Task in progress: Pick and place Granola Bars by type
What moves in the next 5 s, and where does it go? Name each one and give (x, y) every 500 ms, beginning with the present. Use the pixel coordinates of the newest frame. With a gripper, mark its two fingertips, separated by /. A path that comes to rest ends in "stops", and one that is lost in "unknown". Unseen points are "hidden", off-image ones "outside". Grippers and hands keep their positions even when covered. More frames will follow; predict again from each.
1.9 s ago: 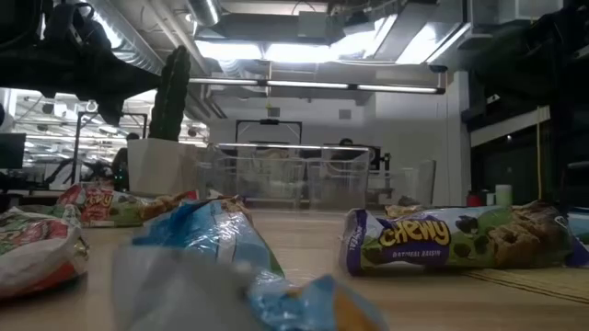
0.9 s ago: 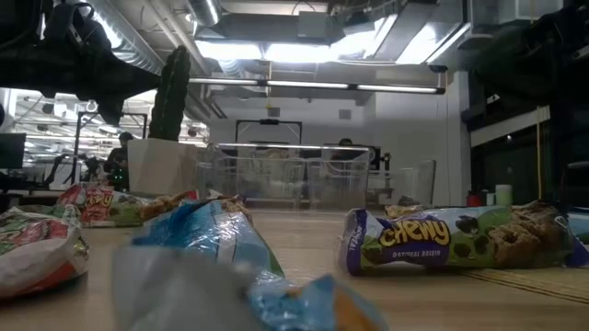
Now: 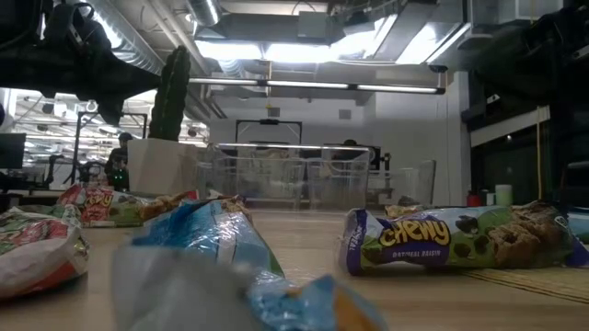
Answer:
robot's left gripper: (163, 86)/(162, 85) (163, 86)/(162, 85) (163, 86)/(162, 85) (163, 86)/(162, 85) (164, 85)/(164, 85) (166, 65)/(166, 64) (181, 18)/(181, 17) (159, 94)/(160, 93) (125, 164)/(135, 156) (123, 194)/(138, 189) (127, 212)/(139, 210)
robot's right gripper: (480, 70)/(477, 72) (480, 70)/(477, 72) (480, 70)/(477, 72) (458, 88)/(456, 90) (458, 88)/(456, 90) (459, 69)/(458, 71) (447, 1)/(446, 4) outside/(426, 1) (425, 5)/(425, 8) stops

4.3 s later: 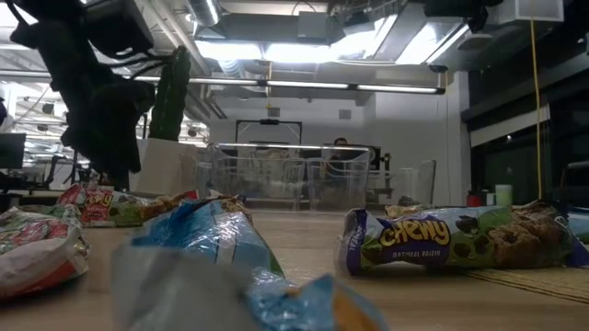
red granola bar: hidden hidden hidden (186, 136) hidden hidden hidden hidden (250, 157) (248, 168) (247, 179)
robot's left gripper: (123, 182)/(137, 175) (125, 208)/(139, 205) (130, 212)/(132, 212) (185, 68)/(186, 68) outside outside (256, 16)/(256, 15) (248, 102)/(249, 102) (253, 154)/(253, 154) (252, 166)/(252, 166) (248, 164)/(252, 165)

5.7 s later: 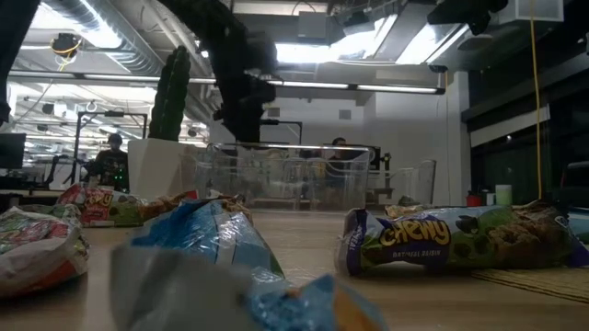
red and green Chewy granola bar: (125, 207) (125, 207) (125, 207) (125, 207) (125, 207) (126, 207) (126, 206) (132, 185) (154, 108) (192, 27) (230, 8)
robot's left gripper: (251, 147)/(257, 146) (252, 68)/(258, 61) (199, 5)/outside (165, 43)/(164, 33) (81, 146)/(84, 135) (84, 197)/(93, 192) (99, 218)/(110, 216) (104, 206)/(105, 205) (147, 131)/(148, 131) (218, 16)/(218, 15) (228, 25)/(229, 25)

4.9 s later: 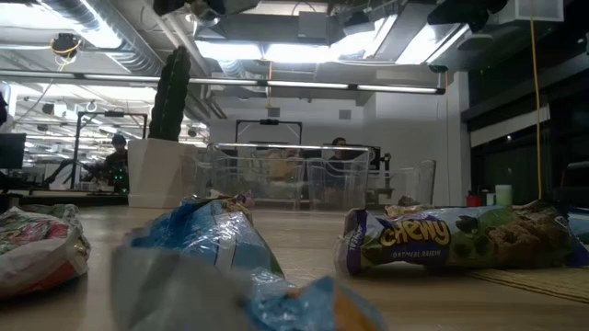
red and green Chewy granola bar: (221, 6) (250, 19) (265, 44) (269, 72) (265, 104) (267, 139) (269, 162) (270, 175) (269, 180) (268, 187) (270, 190)
robot's left gripper: (222, 20)/(223, 19) (254, 26)/(254, 26) (268, 37)/(269, 36) (270, 72)/(270, 72) (256, 112)/(257, 112) (254, 147)/(255, 147) (256, 174)/(256, 174) (252, 186)/(253, 187) (250, 185)/(253, 185) (256, 175)/(263, 176) (250, 121)/(254, 118)

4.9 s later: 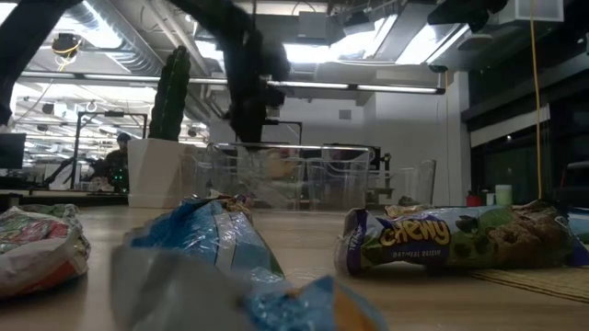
blue granola bar: (212, 210) (212, 210) (212, 210) (212, 210) (212, 210) (212, 210) (212, 210) (207, 209) (202, 208) (196, 208) (195, 208)
robot's left gripper: (251, 149)/(256, 149) (240, 28)/(240, 19) (224, 10)/outside (225, 71)/(212, 61) (223, 160)/(202, 156) (225, 199)/(202, 206) (243, 195)/(222, 203) (243, 207)/(232, 211) (239, 195)/(239, 195) (236, 186)/(236, 186) (234, 180)/(226, 180)

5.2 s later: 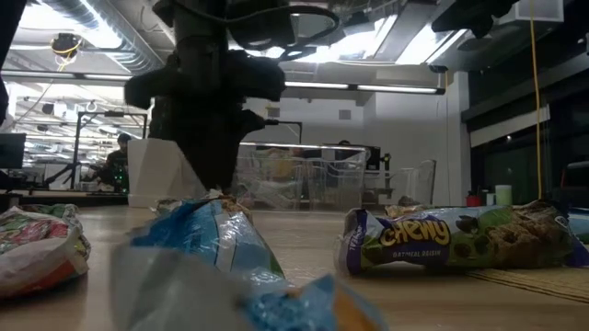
blue granola bar: (194, 209) (197, 208) (198, 208) (213, 175) (233, 133) (287, 64) (326, 41) (349, 52) (348, 119) (346, 148) (343, 164)
robot's left gripper: (222, 189)/(209, 189) (223, 193)/(210, 194) (224, 202)/(212, 205) (222, 193)/(222, 193) (253, 126)/(253, 126) (316, 14)/(316, 14) (342, 9)/(342, 9) (362, 24)/(362, 24) (364, 94)/(364, 94) (365, 126)/(365, 126) (361, 139)/(361, 139)
robot's right gripper: (435, 26)/(435, 28) (435, 25)/(435, 28) (435, 25)/(435, 28) (435, 25)/(435, 28) (435, 26)/(435, 28) (435, 26)/(435, 28) (435, 26)/(435, 28) (435, 26)/(434, 27) (429, 34)/(429, 36) (422, 43)/(422, 45) (422, 43)/(422, 44)

